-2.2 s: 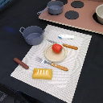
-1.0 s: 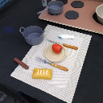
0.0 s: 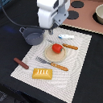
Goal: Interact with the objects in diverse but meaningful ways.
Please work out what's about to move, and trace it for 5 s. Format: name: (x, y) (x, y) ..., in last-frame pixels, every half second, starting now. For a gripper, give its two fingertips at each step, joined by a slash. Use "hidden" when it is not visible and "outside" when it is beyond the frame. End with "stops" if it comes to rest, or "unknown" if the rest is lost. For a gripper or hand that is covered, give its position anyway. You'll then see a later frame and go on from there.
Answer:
red toy tomato: (57, 48) (57, 48) (57, 48) (57, 48) (57, 48) (57, 48) (57, 48) (57, 48) (53, 49) (43, 51) (35, 50)
gripper: (52, 31)/(60, 22) (56, 40)/(64, 31) (56, 46)/(64, 38) (55, 48)/(62, 40) (54, 50)/(62, 41) (54, 51)/(61, 43) (54, 50)/(59, 45) (56, 49)/(61, 44) (47, 48)/(55, 44) (37, 51)/(45, 47) (28, 50)/(37, 47)

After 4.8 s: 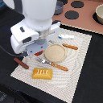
red toy tomato: (39, 51) (31, 50) (24, 48) (21, 47) (19, 48) (19, 50) (20, 50) stops
gripper: (32, 50)/(41, 47) (24, 50)/(33, 46) (18, 46)/(27, 43) (15, 46)/(24, 43) (14, 47)/(22, 45) (15, 49)/(23, 46) (15, 50)/(23, 47) (12, 50)/(26, 45) (11, 45)/(27, 39) (17, 44)/(35, 36) (24, 45)/(42, 37)

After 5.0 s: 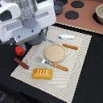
gripper: (25, 46)/(43, 38) (32, 55)/(49, 46) (36, 62)/(50, 51) (39, 64)/(46, 50) (40, 69)/(46, 55) (43, 74)/(47, 60) (41, 78)/(41, 63) (40, 79)/(41, 65) (40, 80)/(41, 65) (41, 79)/(41, 66) (41, 77)/(41, 68)

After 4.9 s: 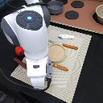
yellow toy bread: (43, 74) hidden (54, 60) (59, 49) (64, 39) (68, 30) (63, 36) (62, 42) (60, 47) (59, 50) (58, 52)
gripper: (41, 77)/(41, 68) (44, 77)/(45, 67) (54, 66)/(53, 55) (62, 50)/(60, 40) (69, 39)/(66, 29) (71, 33)/(67, 24) (64, 40)/(61, 31) (63, 46)/(60, 38) (61, 52)/(59, 44) (59, 54)/(57, 46) (58, 54)/(56, 47)

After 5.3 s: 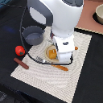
white and blue toy fish: hidden (66, 37) (66, 37) (66, 37) (66, 37) (66, 37) (66, 37) (66, 37) (66, 37) (67, 36) (67, 33)
gripper: (59, 56)/(55, 45) (70, 50)/(65, 37) (78, 39)/(70, 27) (72, 37)/(66, 26) (67, 38)/(64, 27) (68, 37)/(66, 27) (69, 38)/(66, 29) (68, 40)/(65, 31) (67, 39)/(65, 33) (67, 38)/(66, 34) (69, 33)/(69, 29)

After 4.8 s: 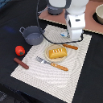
white and blue toy fish: (69, 34) (65, 30) (60, 32) (54, 34) (49, 37) hidden (38, 57) (39, 66) (40, 71) (40, 76) (40, 76)
gripper: (70, 35)/(69, 31) (66, 31)/(66, 27) (61, 33)/(60, 29) (54, 36)/(54, 32) (48, 40)/(48, 36) (40, 47)/(41, 43) (36, 59)/(38, 54) (37, 67)/(39, 62) (38, 72)/(40, 67) (36, 76)/(40, 67) (31, 79)/(41, 64)

